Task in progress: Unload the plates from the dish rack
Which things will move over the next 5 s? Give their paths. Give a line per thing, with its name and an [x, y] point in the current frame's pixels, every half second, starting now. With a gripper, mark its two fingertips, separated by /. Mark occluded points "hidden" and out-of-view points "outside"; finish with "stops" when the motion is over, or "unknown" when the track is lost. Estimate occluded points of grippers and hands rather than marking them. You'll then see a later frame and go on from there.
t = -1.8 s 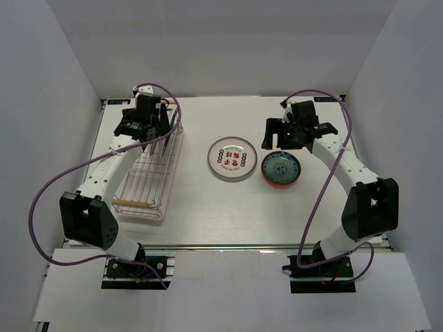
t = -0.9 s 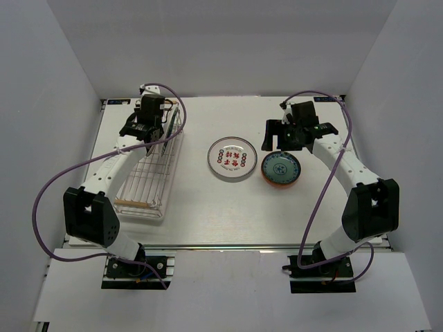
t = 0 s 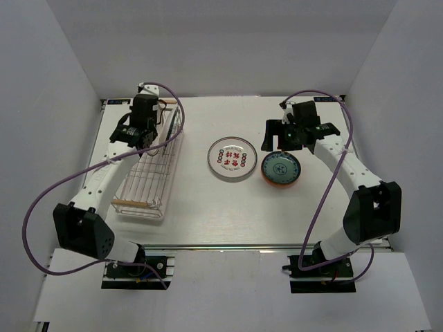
white plate with red characters: [152, 130] [146, 112] [143, 97] [174, 100] [212, 115] [221, 127] [228, 134] [235, 151] [235, 156] [231, 159] [230, 160]
robot's left gripper: [141, 125]/[143, 125] [128, 111]/[129, 111] [113, 88]/[115, 88] [152, 83]/[154, 83] [191, 112]/[192, 112] [198, 113]/[199, 113] [175, 113]/[195, 112] [133, 126]/[157, 117] [134, 131]/[158, 123] [136, 133]/[160, 127] [137, 131]/[161, 127]
robot's right gripper: [262, 148]/[281, 147] [262, 146]/[280, 145] [255, 139]/[272, 138] [244, 130]/[255, 128] [241, 129]/[248, 129] [242, 132]/[243, 132] [247, 139]/[247, 139] [256, 161]/[256, 161] [252, 159]/[254, 160] [242, 157]/[258, 161] [247, 147]/[265, 149]

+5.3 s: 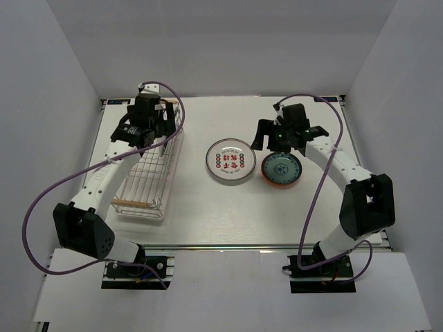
white plate with green and red rim: [168, 132] [168, 132] [164, 134] [161, 130] [157, 120] [164, 97] [205, 117] [226, 139] [234, 146] [241, 150] [242, 157]
robot's left gripper: [144, 127]/[169, 126] [149, 126]/[173, 125] [156, 130]/[164, 130] [152, 132]/[156, 132] [143, 121]/[146, 121] [140, 98]/[143, 98] [197, 129]/[198, 129] [212, 138]/[213, 139] [215, 142]/[218, 144] [168, 121]/[191, 117] [140, 141]/[164, 132]
robot's right gripper: [252, 147]/[270, 149] [254, 151]/[272, 152] [257, 154]/[275, 155] [258, 155]/[276, 156] [258, 153]/[277, 154] [258, 147]/[276, 147] [252, 149]/[265, 142] [247, 149]/[255, 143] [252, 146]/[252, 146] [261, 149]/[261, 149] [257, 159]/[258, 159]

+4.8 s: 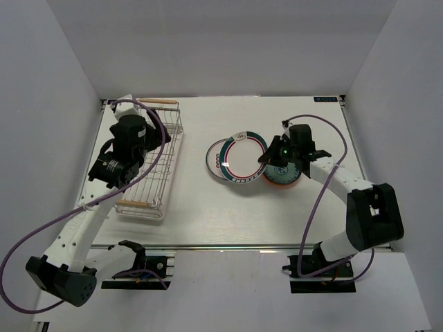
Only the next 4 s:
white plate with green and red rim: [244, 157] [239, 156] [236, 156] [234, 156] [231, 158] stops
robot's left gripper: [141, 137]/[165, 128] [140, 143]/[163, 134] [138, 143]/[161, 134] [137, 145]/[161, 135] [137, 145]/[160, 135] [135, 147]/[159, 138] [121, 155]/[146, 145] [120, 160]/[145, 150] [119, 160]/[144, 150]
robot's right gripper: [259, 159]/[260, 160] [254, 159]/[254, 159] [245, 154]/[253, 158] [239, 152]/[256, 158] [239, 159]/[258, 161] [254, 140]/[275, 142] [297, 159]/[321, 163] [299, 158]/[323, 163] [301, 158]/[325, 164]

